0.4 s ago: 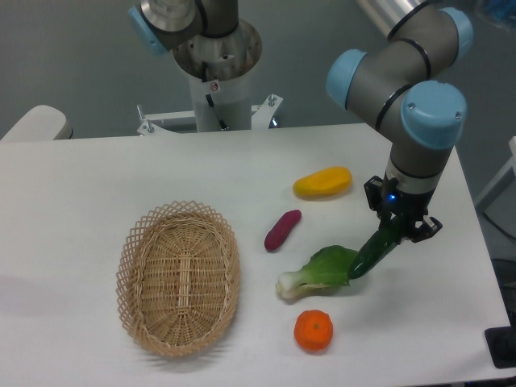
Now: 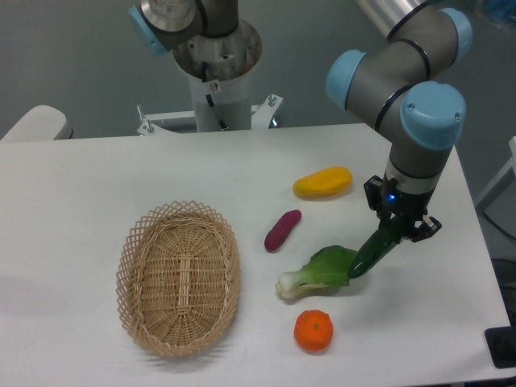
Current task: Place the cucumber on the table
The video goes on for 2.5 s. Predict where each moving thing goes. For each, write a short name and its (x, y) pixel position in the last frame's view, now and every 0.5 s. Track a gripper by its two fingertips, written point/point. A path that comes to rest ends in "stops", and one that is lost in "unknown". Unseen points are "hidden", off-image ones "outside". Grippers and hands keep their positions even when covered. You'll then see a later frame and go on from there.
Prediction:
dark green cucumber: (376, 248) (379, 266) (383, 283) (391, 294) stops
gripper: (398, 237)/(386, 228) (393, 243)/(381, 233) (402, 272)/(390, 264) (411, 281)/(397, 275) (430, 285)/(389, 265) (430, 254)/(390, 228)

